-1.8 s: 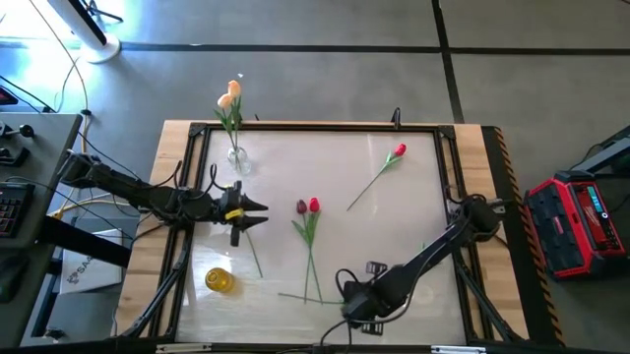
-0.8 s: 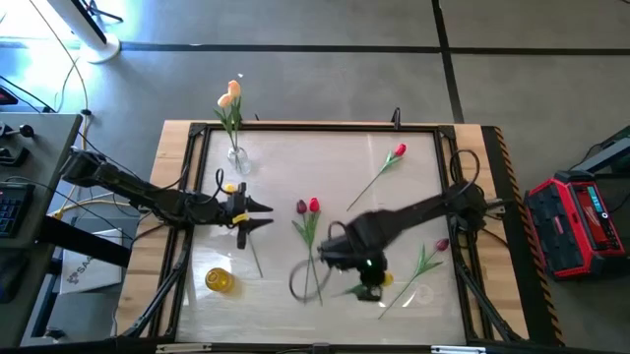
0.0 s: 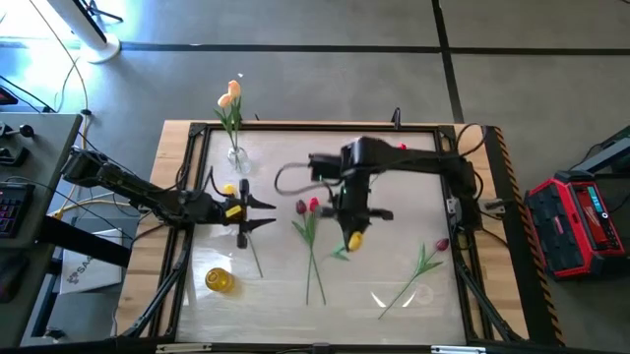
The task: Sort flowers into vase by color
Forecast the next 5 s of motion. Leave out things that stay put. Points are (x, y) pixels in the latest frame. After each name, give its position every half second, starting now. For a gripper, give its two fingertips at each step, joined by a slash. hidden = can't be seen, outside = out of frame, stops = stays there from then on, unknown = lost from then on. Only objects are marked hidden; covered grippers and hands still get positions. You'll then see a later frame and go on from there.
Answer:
yellow tulip: (345, 246) (335, 214) (331, 212) (330, 211) (332, 212) (330, 220) (324, 228) (316, 238) (305, 242) (295, 246) (257, 237)
robot's left gripper: (276, 209)/(276, 220) (278, 200)/(278, 211) (304, 205)/(304, 216) (328, 217)/(327, 227) (329, 221)/(329, 222) (329, 223)/(329, 223) (326, 226)/(326, 226) (322, 235)/(322, 236) (311, 237)/(311, 237) (293, 236)/(293, 236) (258, 245)/(258, 245)
robot's right gripper: (350, 248)/(350, 248) (338, 213)/(338, 213) (332, 215)/(333, 215) (335, 212)/(336, 212) (335, 211)/(336, 212) (334, 215)/(344, 217) (336, 218)/(346, 220) (344, 241)/(354, 241) (356, 260)/(364, 258) (366, 279)/(369, 271) (347, 258)/(347, 249)

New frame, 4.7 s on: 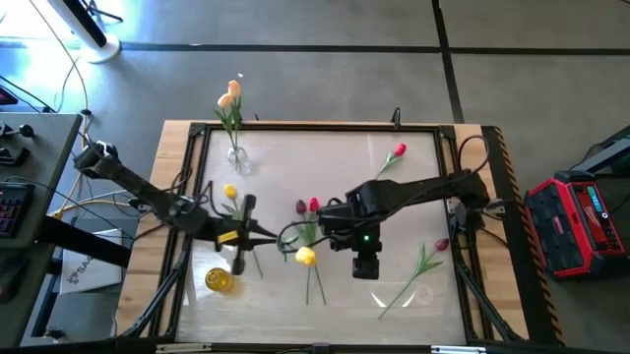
yellow tulip: (290, 248) (241, 225) (224, 175) (206, 127) (217, 127) (227, 115) (231, 109) (231, 107) (233, 118) (238, 138) (240, 142)
robot's left gripper: (280, 240)/(280, 240) (247, 228)/(247, 228) (226, 179)/(226, 179) (210, 137)/(210, 137) (221, 135)/(221, 135) (227, 121)/(227, 121) (229, 113)/(229, 113) (227, 111)/(228, 111) (225, 122)/(230, 125) (224, 137)/(230, 140) (228, 157)/(232, 159)
robot's right gripper: (366, 277)/(366, 268) (335, 252)/(335, 242) (298, 258)/(298, 248) (287, 216)/(291, 208) (286, 204)/(288, 197) (287, 201)/(290, 194) (291, 201)/(294, 193) (291, 198)/(294, 190) (295, 201)/(298, 194) (298, 199)/(301, 192) (313, 197)/(316, 190)

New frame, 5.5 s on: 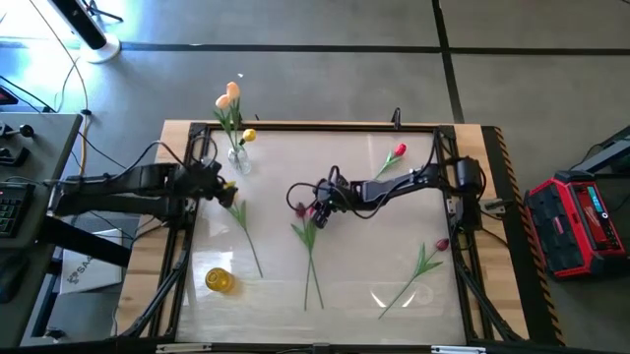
yellow tulip: (241, 222) (241, 222) (241, 222) (242, 222) (243, 222) (247, 221) (254, 213) (269, 188) (267, 155) (241, 125) (222, 114)
robot's left gripper: (234, 188)/(236, 190) (232, 220)/(235, 220) (235, 234)/(239, 234) (241, 231)/(244, 230) (244, 230)/(247, 228) (246, 227)/(248, 227) (250, 216)/(250, 216) (272, 203)/(272, 203) (275, 161)/(275, 161) (243, 127)/(243, 127) (223, 121)/(223, 121)

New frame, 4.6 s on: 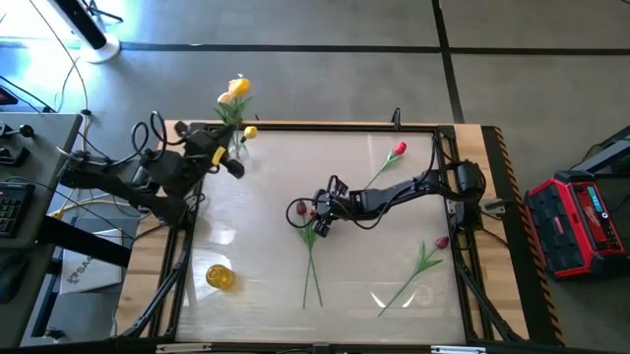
yellow tulip: (233, 120) (219, 112) (220, 114) (225, 115) (227, 119) (228, 123) stops
dark purple tulip: (308, 247) (308, 247) (308, 247) (308, 247) (308, 247) (308, 247) (308, 247) (303, 243) (281, 229) stops
red tulip: (310, 249) (310, 251) (310, 251) (310, 251) (310, 251) (310, 251) (309, 251) (304, 247) (293, 231) stops
robot's left gripper: (233, 123)/(233, 123) (223, 118)/(223, 118) (223, 117)/(223, 117) (227, 117)/(227, 117) (230, 121)/(231, 121) (218, 127)/(223, 128) (224, 134)/(236, 139) (229, 152)/(238, 161) (238, 177)/(244, 188) (252, 197)/(256, 209) (255, 202)/(259, 213)
robot's right gripper: (312, 211)/(316, 204) (311, 211)/(315, 203) (311, 211)/(315, 204) (308, 207)/(311, 200) (308, 207)/(311, 200) (309, 208)/(313, 201) (310, 211)/(314, 204) (322, 215)/(327, 209) (362, 217)/(368, 211) (399, 235)/(405, 228) (429, 246)/(428, 237)

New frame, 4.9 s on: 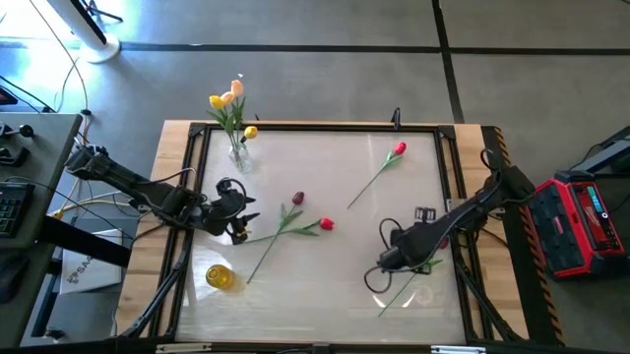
dark purple tulip: (418, 270) (418, 270) (418, 270) (418, 269) (413, 263) (393, 249) (367, 233) (361, 230) (357, 246) (350, 256) (327, 259)
robot's left gripper: (255, 201)/(259, 213) (255, 202)/(259, 214) (255, 198)/(259, 209) (255, 198)/(260, 209) (257, 199)/(261, 210) (263, 203)/(266, 215) (267, 207)/(269, 219) (266, 205)/(269, 218) (283, 210)/(285, 225) (303, 221)/(305, 235) (316, 238)/(316, 251)
robot's right gripper: (426, 243)/(427, 234) (446, 256)/(443, 248) (441, 256)/(438, 247) (438, 255)/(436, 247) (439, 242)/(439, 241) (418, 246)/(418, 246) (380, 252)/(381, 252) (375, 250)/(376, 250) (368, 271)/(368, 271) (352, 271)/(352, 271) (328, 274)/(328, 274)

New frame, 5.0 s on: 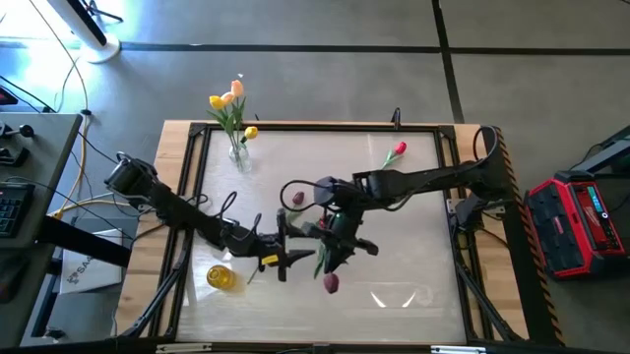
dark purple tulip: (327, 259) (318, 260) (322, 268) (319, 267) (317, 269) (319, 278) (319, 278) (319, 277) (312, 252) (289, 218) (237, 228)
robot's left gripper: (316, 238)/(316, 251) (318, 245)/(318, 259) (318, 252)/(318, 257) (317, 264)/(317, 264) (316, 264)/(316, 264) (316, 265)/(316, 265) (315, 265)/(315, 265) (315, 265)/(315, 265) (311, 245)/(311, 245) (287, 209)/(287, 209) (238, 235)/(238, 235)
robot's right gripper: (328, 274)/(328, 274) (318, 276)/(318, 276) (321, 284)/(321, 284) (318, 278)/(318, 278) (316, 280)/(318, 281) (321, 286)/(325, 287) (323, 287)/(326, 288) (342, 281)/(345, 281) (377, 229)/(379, 227) (383, 196)/(385, 194) (348, 223)/(350, 222)

